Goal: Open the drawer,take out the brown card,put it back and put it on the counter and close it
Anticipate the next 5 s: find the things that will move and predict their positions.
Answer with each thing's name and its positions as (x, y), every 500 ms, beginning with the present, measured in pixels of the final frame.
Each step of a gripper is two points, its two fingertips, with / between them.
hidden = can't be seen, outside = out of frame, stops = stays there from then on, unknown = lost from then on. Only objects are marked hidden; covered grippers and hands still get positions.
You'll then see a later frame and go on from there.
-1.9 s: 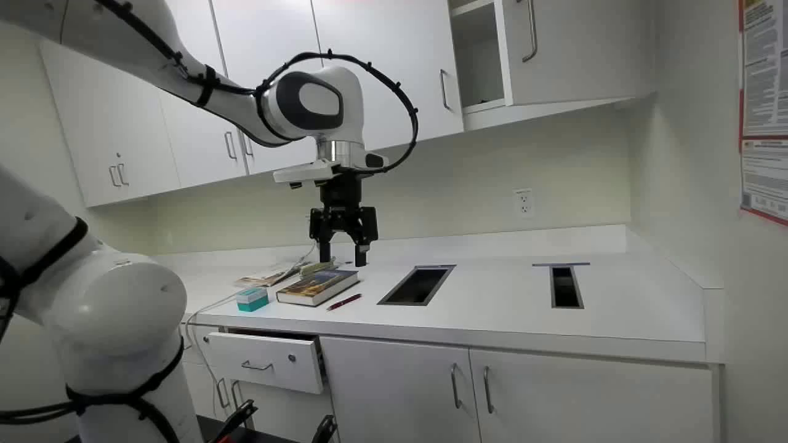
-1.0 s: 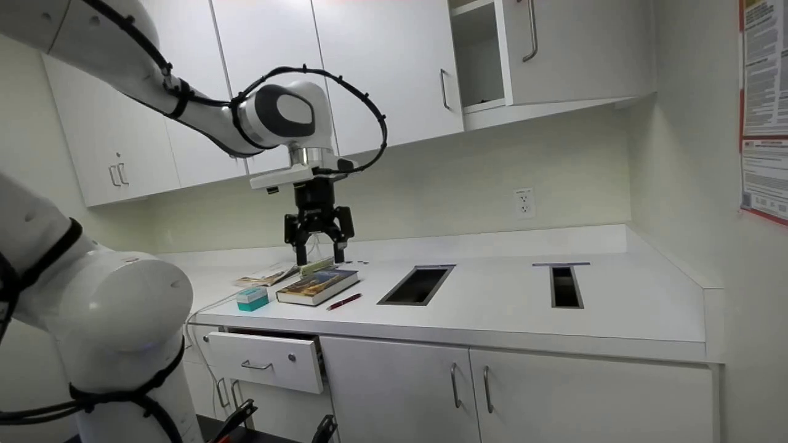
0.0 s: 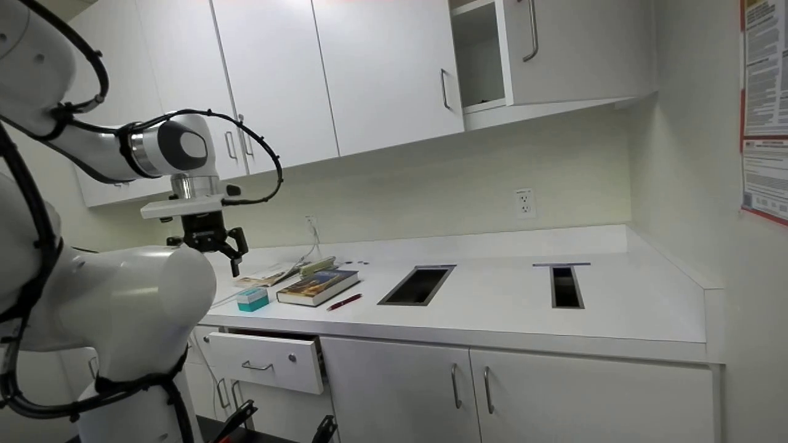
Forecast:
gripper: (236, 276)/(194, 283) (228, 274)/(187, 284) (192, 292)/(155, 316) (185, 317)/(151, 344) (188, 312)/(159, 343) (180, 299)/(164, 336) (190, 319)/(177, 355) (188, 342)/(175, 379) (195, 344)/(185, 380) (211, 356)/(204, 389) (214, 359)/(210, 390)

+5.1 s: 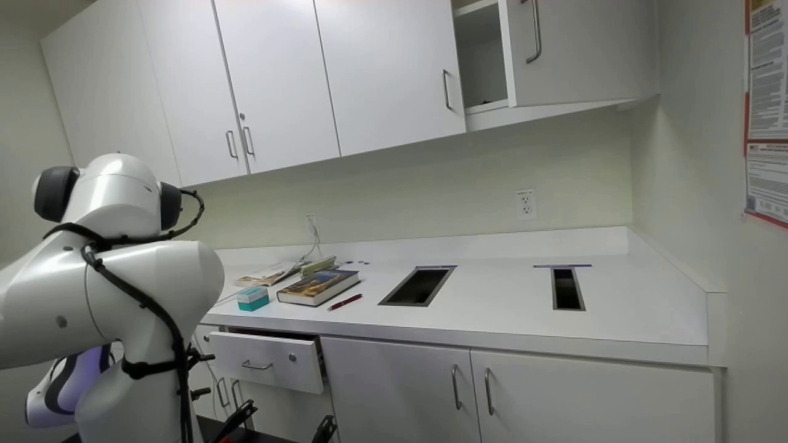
white drawer with wooden interior: (266, 361) (266, 361) (266, 361) (266, 361) (266, 361) (266, 361) (264, 362) (259, 366) (254, 369) (250, 372) (247, 375)
dark brown card box: hidden hidden hidden hidden hidden hidden hidden hidden (271, 353) (262, 360) (250, 369)
gripper: (214, 359)/(210, 390) (226, 354)/(224, 383) (240, 356)/(241, 383) (239, 362)/(241, 379) (238, 355)/(242, 374) (244, 350)/(248, 364) (248, 362)/(249, 364) (243, 366)/(244, 368) (222, 381)/(223, 384) (202, 396)/(203, 399) (183, 411)/(184, 414)

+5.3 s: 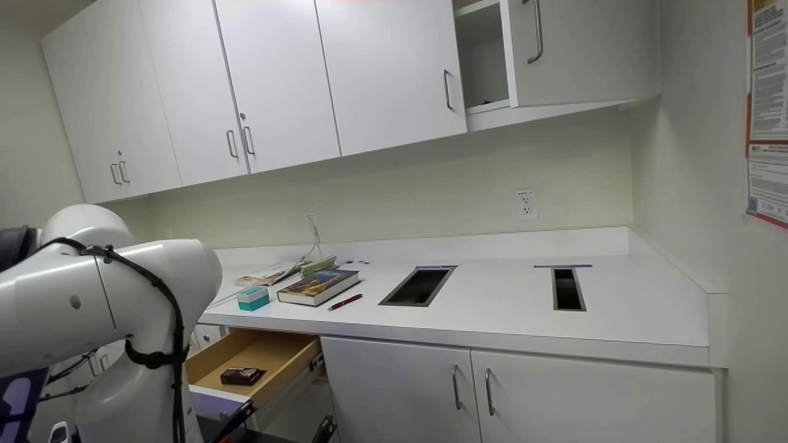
gripper: (175, 418)/(175, 421) (172, 423)/(173, 434) (166, 409)/(168, 440) (146, 375)/(137, 414) (173, 348)/(153, 380) (197, 340)/(174, 367) (204, 340)/(176, 364) (238, 344)/(209, 367) (243, 344)/(218, 366) (236, 356)/(211, 377) (234, 363)/(211, 382)

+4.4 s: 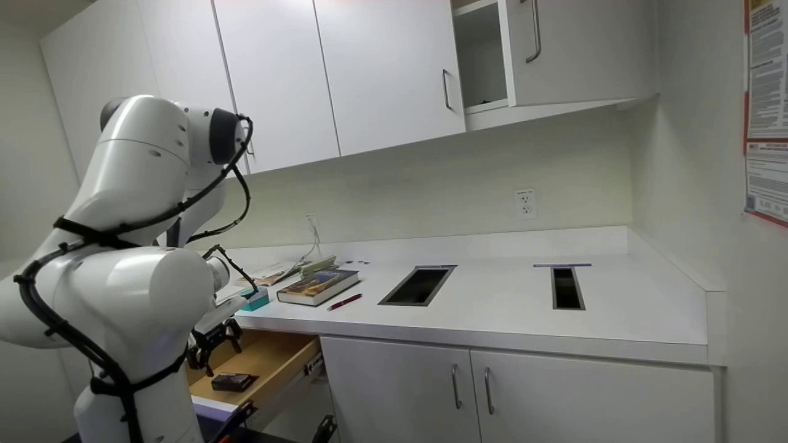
gripper: (238, 353)/(213, 374) (234, 363)/(211, 381) (235, 367)/(213, 386) (232, 374)/(219, 385) (225, 379)/(224, 379) (224, 371)/(219, 376) (235, 360)/(217, 376) (241, 364)/(221, 380) (241, 369)/(220, 386) (237, 378)/(226, 387) (234, 376)/(225, 384)

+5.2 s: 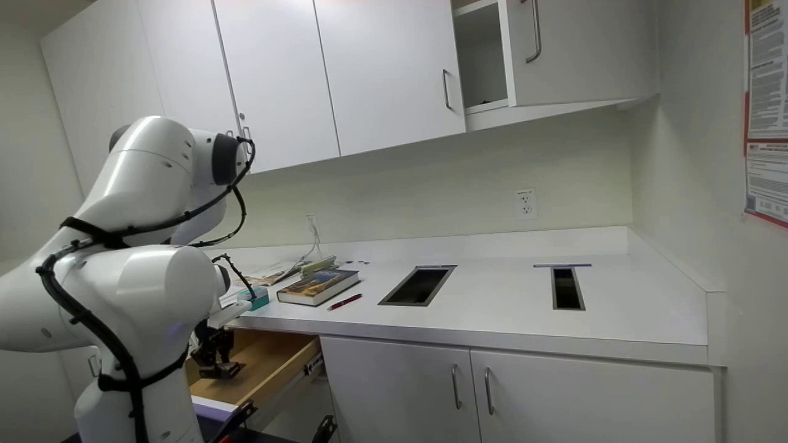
dark brown card box: (222, 370) (212, 338) (230, 308) (253, 288) (263, 283) (302, 274) (337, 267) (360, 265) (384, 263) (416, 262) (444, 271)
gripper: (227, 367)/(218, 374) (218, 334)/(208, 343) (232, 305)/(223, 314) (255, 285)/(246, 294) (263, 281)/(254, 290) (304, 271)/(295, 278) (344, 263)/(335, 269) (361, 263)/(353, 268) (376, 264)/(368, 267) (417, 264)/(410, 263) (443, 272)/(438, 269)

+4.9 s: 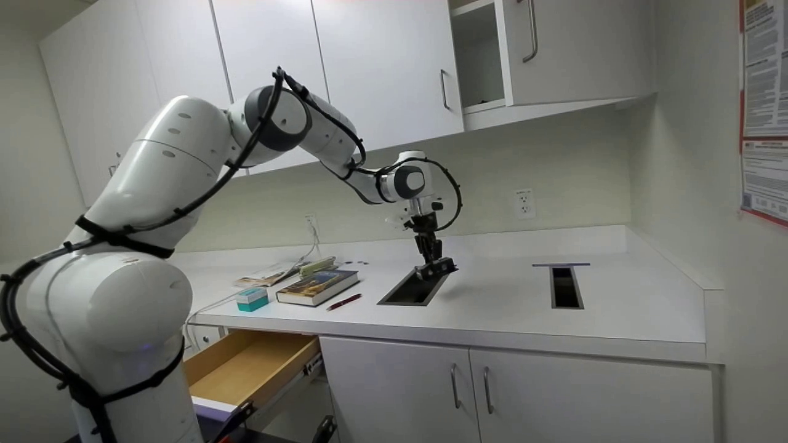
dark brown card box: (436, 268) (465, 278) (473, 290) stops
gripper: (436, 270)/(430, 267) (464, 278)/(460, 274) (470, 284)/(466, 277) (452, 268)/(444, 260) (415, 265)/(405, 260) (379, 279)/(363, 278) (368, 280)/(348, 280) (368, 281)/(348, 280) (353, 286)/(337, 283) (349, 296)/(337, 290) (353, 304)/(344, 299)

